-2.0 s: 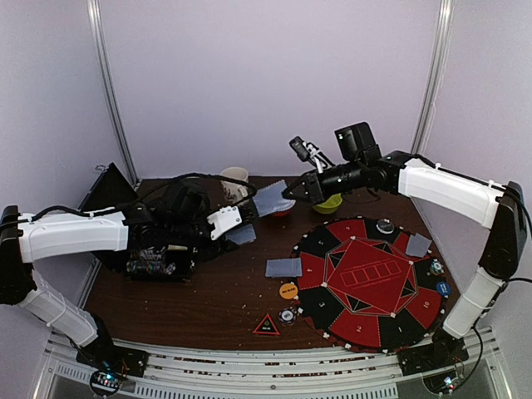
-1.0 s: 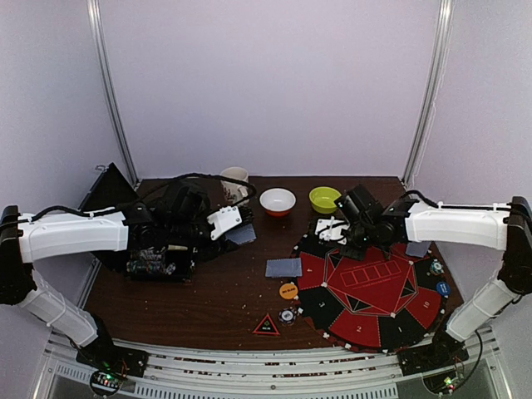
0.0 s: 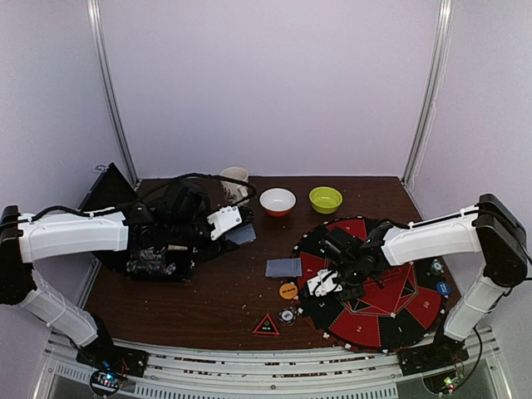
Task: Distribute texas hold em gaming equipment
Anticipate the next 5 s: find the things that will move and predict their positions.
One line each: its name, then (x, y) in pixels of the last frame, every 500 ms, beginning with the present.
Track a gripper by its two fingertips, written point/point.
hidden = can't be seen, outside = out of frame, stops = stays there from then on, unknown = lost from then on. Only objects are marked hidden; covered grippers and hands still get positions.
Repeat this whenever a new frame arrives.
king playing card: hidden hidden hidden hidden hidden (240, 235) (243, 234) (252, 226) (264, 205) hidden hidden
right gripper: (347, 291)/(350, 294) (347, 291)/(349, 295) (345, 288)/(349, 298) (310, 243)/(315, 257) (249, 221)/(254, 232) (242, 222)/(247, 231) (248, 227)/(249, 230) (257, 220)/(258, 223) (295, 211)/(297, 214) (357, 247)/(359, 251) (362, 280)/(364, 283)

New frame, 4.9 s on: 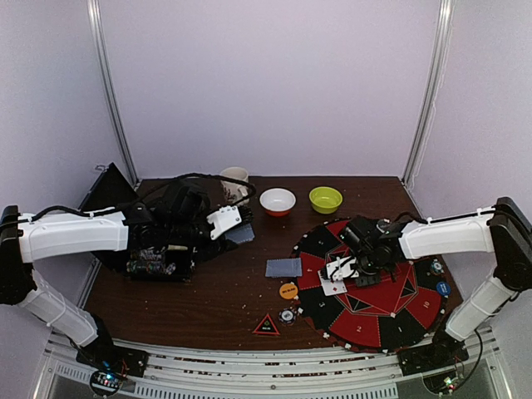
playing card with many red pips: hidden hidden hidden hidden hidden hidden hidden hidden (239, 235) (245, 233) (259, 215)
right gripper: (362, 279)/(365, 283) (359, 282)/(362, 286) (359, 285)/(362, 288) (360, 285)/(362, 290) (359, 283)/(362, 291) (354, 273)/(358, 284) (309, 251)/(313, 263) (250, 227)/(255, 238) (240, 225)/(243, 231) (249, 224)/(251, 228) (268, 208)/(269, 211)

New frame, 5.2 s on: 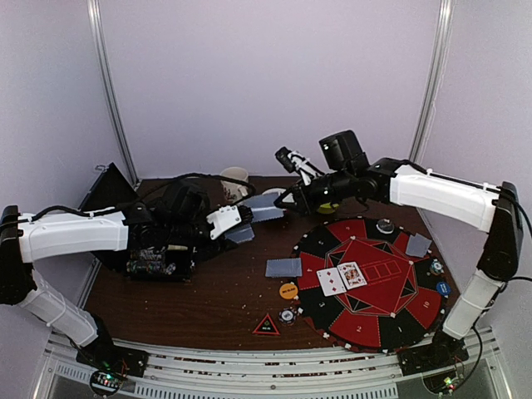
playing card with many red pips: (264, 207) (359, 223) hidden hidden (372, 269) stops
right gripper: (274, 201)/(276, 204) (366, 229)/(369, 232) (376, 263)/(379, 266) (381, 280)/(384, 284) (381, 281)/(384, 286) (378, 276)/(382, 284) (370, 263)/(373, 273) (279, 206)/(288, 216) (241, 220)/(247, 230) (244, 225)/(247, 230) (250, 224)/(252, 228)

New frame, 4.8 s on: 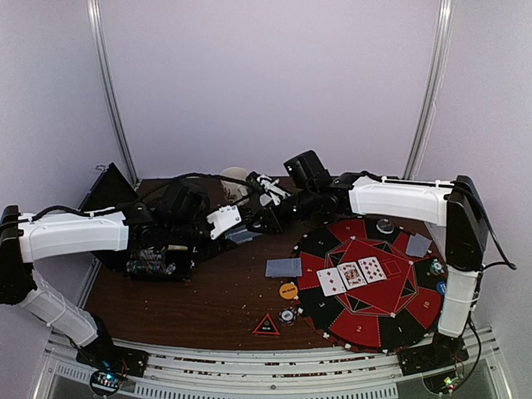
blue-backed playing card: (245, 233) (251, 230) (297, 205) (351, 194) (394, 253) (391, 264) stops
right gripper: (248, 226)/(249, 229) (253, 222)/(254, 225) (302, 201)/(303, 205) (357, 194)/(359, 197) (398, 252)/(399, 255) (395, 265)/(397, 268) (393, 263)/(396, 267) (391, 263)/(396, 269) (393, 231)/(400, 241) (323, 205)/(331, 215) (255, 211)/(262, 219)

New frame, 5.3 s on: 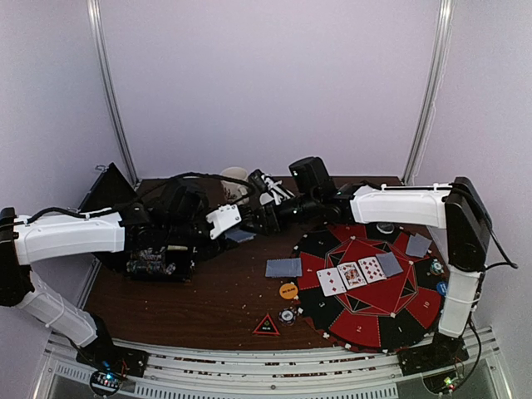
blue-backed playing card: (241, 234) (248, 230) (300, 216) (377, 207) (409, 252) (419, 260) (420, 260) (419, 254) (417, 248) (418, 239) (417, 234)
pair of blue-backed cards: (418, 245) (418, 245) (418, 245) (418, 245) (418, 245) (418, 245) (418, 244) (416, 243) (416, 238) (419, 234) (420, 234)
right gripper: (242, 221)/(246, 229) (250, 222)/(251, 226) (304, 212)/(306, 215) (383, 207)/(385, 210) (413, 251)/(415, 254) (423, 257)/(424, 261) (424, 256)/(425, 259) (424, 251)/(425, 254) (421, 246)/(422, 249) (421, 237)/(422, 240) (421, 231)/(422, 234)

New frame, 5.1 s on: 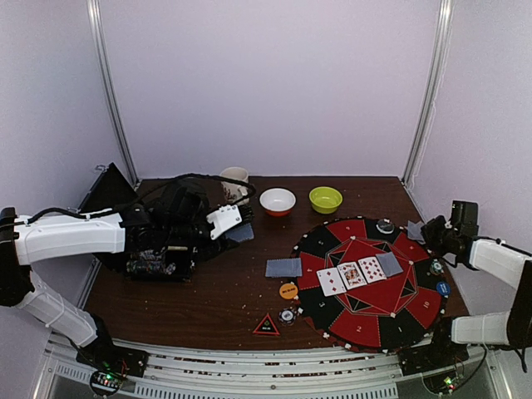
deck of blue-backed cards: (238, 232) (238, 232) (238, 232) (239, 233) (239, 233) (239, 234) (236, 241) (223, 265) (210, 292) (206, 299) (204, 301)
blue-backed playing card: (417, 233) (404, 257) (405, 264) (406, 260) stops
left gripper: (250, 218)/(239, 243) (250, 218)/(239, 243) (250, 218)/(239, 243) (251, 219)/(239, 244) (251, 219)/(239, 244) (251, 220)/(239, 244) (248, 225)/(236, 252) (231, 257)/(222, 280) (214, 298)/(206, 312) (183, 297)/(177, 310) (150, 288)/(145, 300)
right gripper: (421, 229)/(422, 233) (411, 257)/(412, 261) (413, 265)/(414, 268) (412, 262)/(414, 265) (412, 263)/(416, 269) (417, 245)/(422, 254) (415, 195)/(420, 205) (391, 183)/(397, 195) (378, 183)/(387, 196) (386, 193)/(392, 207) (397, 205)/(400, 220)

